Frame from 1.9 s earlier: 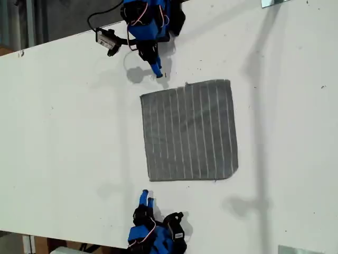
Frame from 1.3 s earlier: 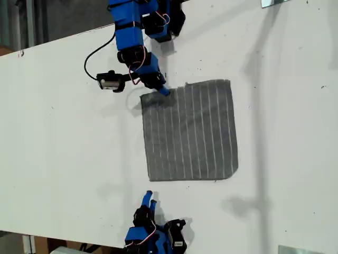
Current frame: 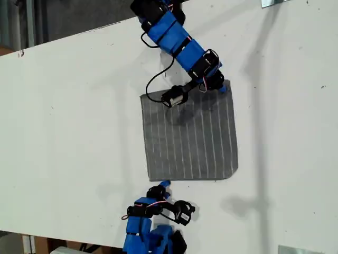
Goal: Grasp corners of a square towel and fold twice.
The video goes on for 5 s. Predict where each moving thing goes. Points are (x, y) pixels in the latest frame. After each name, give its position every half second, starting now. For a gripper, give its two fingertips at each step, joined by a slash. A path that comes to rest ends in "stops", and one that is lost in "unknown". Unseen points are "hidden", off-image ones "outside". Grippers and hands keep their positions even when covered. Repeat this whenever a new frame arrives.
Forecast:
gray striped towel: (190, 132) (191, 132) (190, 132) (189, 132) (189, 132) (189, 131) (189, 131) (193, 131) (184, 131) (176, 130) (173, 130)
right gripper: (224, 92)/(219, 83) (229, 95)/(222, 85) (228, 95)/(222, 86) (224, 92)/(221, 88) (223, 92)/(221, 88) (224, 92)/(221, 88) (224, 92)/(222, 88) (224, 92)/(222, 89) (201, 93)/(200, 91) (175, 96)/(174, 93) (164, 97)/(163, 94)
left gripper: (169, 182)/(169, 195) (169, 182)/(169, 195) (188, 178)/(186, 190) (217, 173)/(212, 183) (229, 165)/(224, 177) (233, 161)/(228, 170) (231, 162)/(229, 165) (231, 167)/(230, 170) (204, 170)/(203, 173) (182, 170)/(181, 173) (174, 170)/(173, 173)

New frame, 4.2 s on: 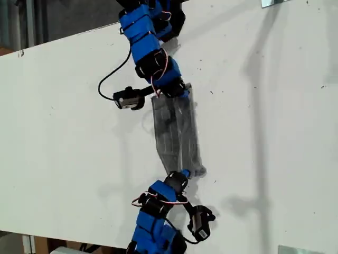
gray striped towel: (178, 130) (175, 130) (172, 129) (172, 129) (172, 129) (172, 129) (173, 129) (173, 130) (172, 130) (172, 131) (168, 110)
right gripper: (187, 94)/(186, 92) (167, 97)/(166, 94) (162, 96)/(161, 94) (166, 96)/(165, 93) (171, 96)/(169, 93) (175, 97)/(172, 92) (177, 103)/(169, 87) (171, 99)/(163, 79) (170, 101)/(164, 88) (169, 103)/(166, 97) (169, 82)/(167, 78)
left gripper: (188, 171)/(187, 175) (178, 170)/(177, 173) (172, 170)/(171, 173) (178, 168)/(177, 171) (185, 167)/(184, 170) (192, 164)/(190, 169) (192, 163)/(189, 172) (190, 162)/(189, 174) (183, 174)/(184, 185) (175, 186)/(178, 197) (170, 189)/(174, 199)

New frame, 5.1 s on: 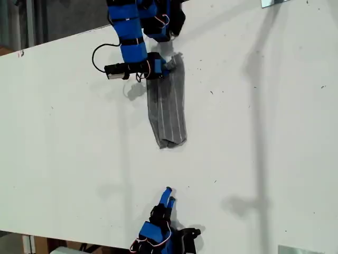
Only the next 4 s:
gray striped towel: (166, 101) (169, 95) (166, 100) (167, 114) (169, 124) (171, 125) stops
right gripper: (168, 72)/(167, 70) (166, 65)/(165, 61) (159, 78)/(157, 75) (155, 102)/(154, 99) (165, 116)/(163, 113) (169, 129)/(164, 120) (170, 125)/(165, 112) (169, 106)/(167, 92) (168, 87)/(170, 73)
left gripper: (169, 188)/(173, 198) (151, 189)/(155, 198) (141, 193)/(146, 201) (140, 193)/(145, 202) (140, 193)/(145, 202) (140, 193)/(145, 202) (142, 193)/(147, 201) (145, 191)/(151, 200) (149, 190)/(154, 198)

